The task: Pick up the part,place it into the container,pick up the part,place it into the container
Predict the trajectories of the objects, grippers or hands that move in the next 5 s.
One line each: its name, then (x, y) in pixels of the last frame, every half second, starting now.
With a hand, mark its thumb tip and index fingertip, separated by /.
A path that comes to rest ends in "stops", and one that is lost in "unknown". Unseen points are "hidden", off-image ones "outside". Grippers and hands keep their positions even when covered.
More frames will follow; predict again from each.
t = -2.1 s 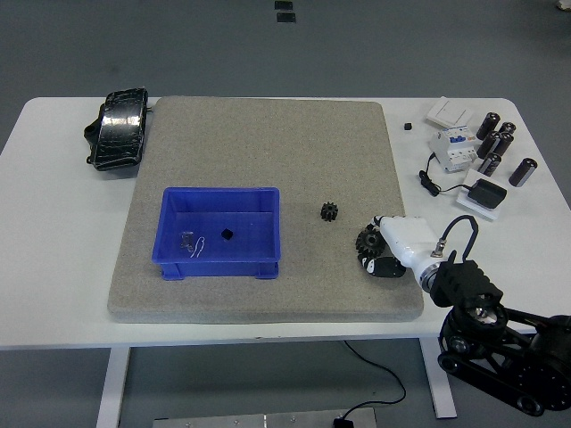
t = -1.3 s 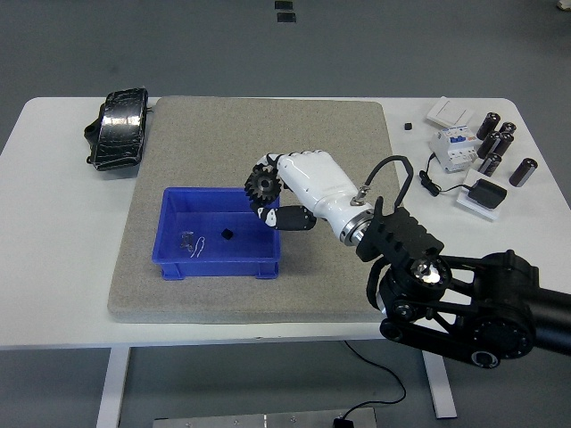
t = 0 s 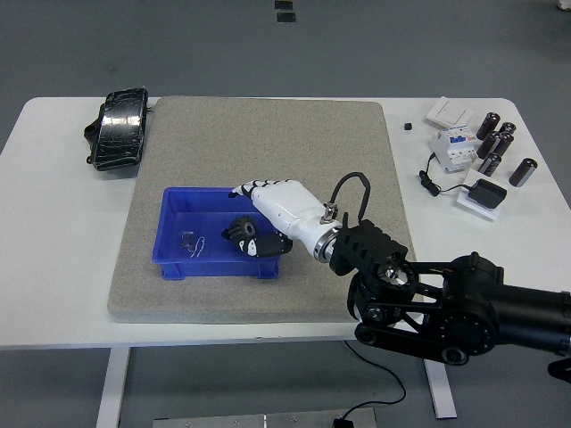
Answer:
large black gear: (244, 229) (209, 239) stops
small black gear: hidden hidden (329, 211) (329, 211) (329, 211) (329, 213) (330, 212) (326, 198) (285, 183) (236, 203) (226, 219)
white and black robot hand: (236, 239)/(230, 195) (237, 212)/(243, 154) (305, 201)/(314, 159) (317, 225)/(323, 187) (319, 226)/(326, 202) (324, 223)/(324, 202) (326, 221)/(325, 202) (323, 207)/(321, 186) (284, 194)/(279, 170) (237, 215)/(228, 187) (240, 223)/(235, 188)

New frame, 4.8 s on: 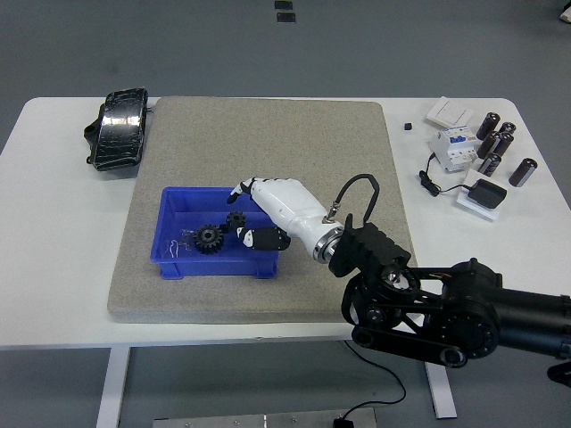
small black gear: (236, 220) (212, 217) (216, 218) stops
white and black robot hand: (238, 230)/(228, 202) (242, 213)/(244, 168) (309, 150)/(321, 118) (421, 97)/(435, 77) (532, 83)/(549, 68) outside outside outside outside outside outside

